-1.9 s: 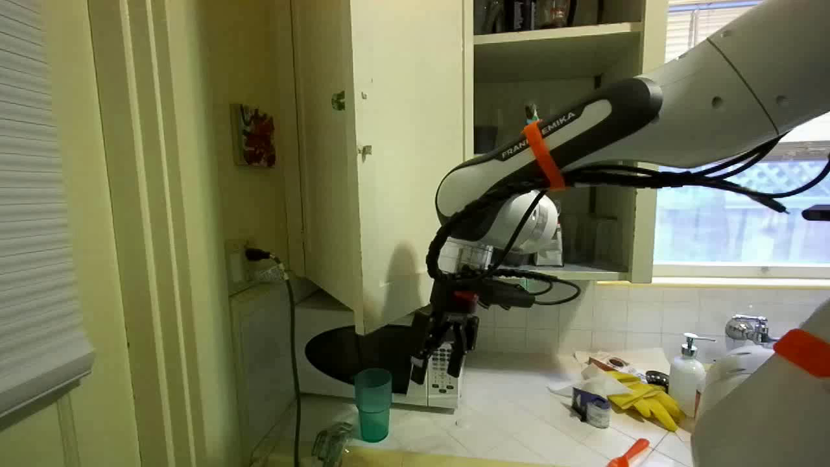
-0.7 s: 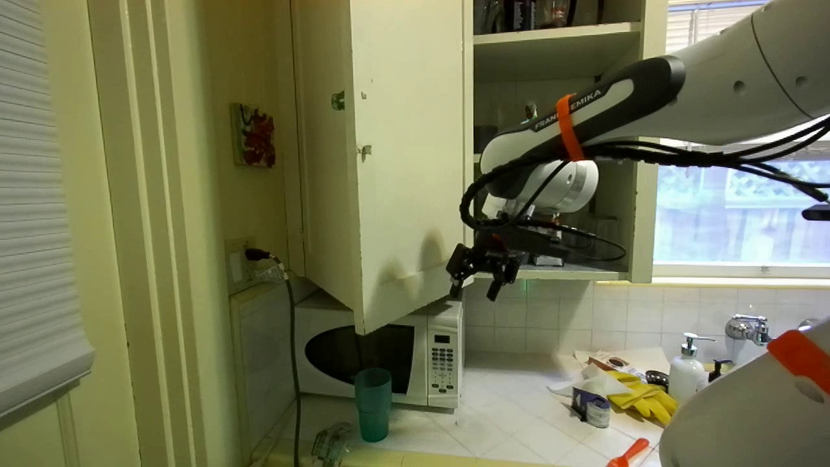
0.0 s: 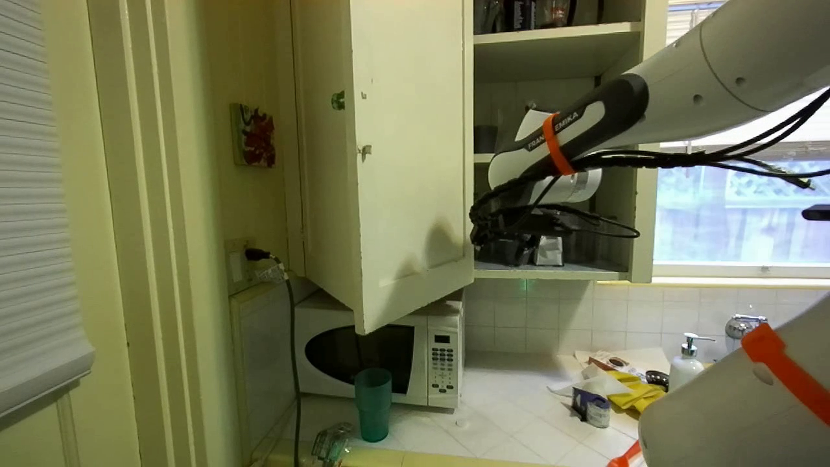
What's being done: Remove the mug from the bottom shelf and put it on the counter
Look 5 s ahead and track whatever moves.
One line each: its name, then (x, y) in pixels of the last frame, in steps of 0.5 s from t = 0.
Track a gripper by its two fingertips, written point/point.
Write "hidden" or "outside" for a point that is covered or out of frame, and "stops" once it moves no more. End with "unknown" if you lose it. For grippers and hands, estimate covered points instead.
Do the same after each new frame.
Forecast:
gripper: (516, 260)/(481, 258) (542, 249)/(505, 247) (550, 248)/(513, 244) (557, 243)/(521, 239) (553, 239)/(519, 235) (556, 232)/(523, 226) (547, 237)/(515, 227) (539, 241)/(516, 233) (541, 243)/(514, 233) (532, 242)/(522, 238) (530, 241)/(522, 238)

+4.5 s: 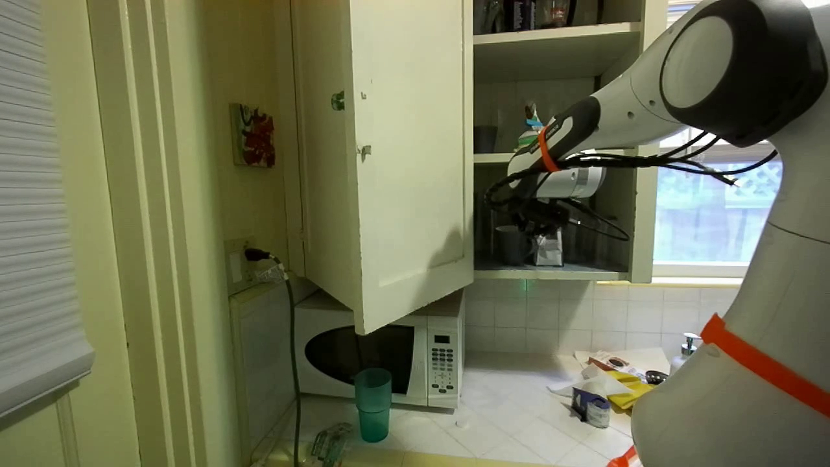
grey mug: (514, 245) (512, 245) (510, 245) (509, 246) (507, 248) (507, 247) (506, 245) (508, 250) (513, 267) (518, 296) (525, 323)
gripper: (531, 241)/(522, 238) (530, 241)/(523, 239) (526, 242)/(523, 241) (525, 243)/(522, 242) (524, 245)/(520, 244) (524, 246)/(520, 244) (523, 242)/(520, 241) (525, 246)/(522, 245) (531, 262)/(527, 260) (536, 292)/(532, 291) (544, 316)/(540, 315)

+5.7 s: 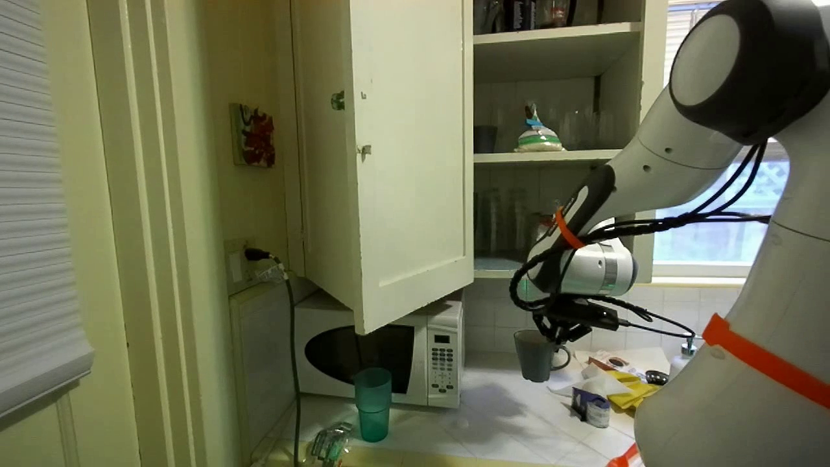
grey mug: (537, 355) (542, 375) (541, 383) (540, 390) stops
gripper: (555, 349)/(551, 349) (557, 369)/(554, 368) (558, 381)/(554, 380) (557, 386)/(553, 385) (555, 387)/(551, 386) (555, 387)/(551, 386) (562, 381)/(540, 375) (565, 372)/(530, 361) (562, 365)/(528, 354) (563, 357)/(529, 346) (566, 353)/(530, 343)

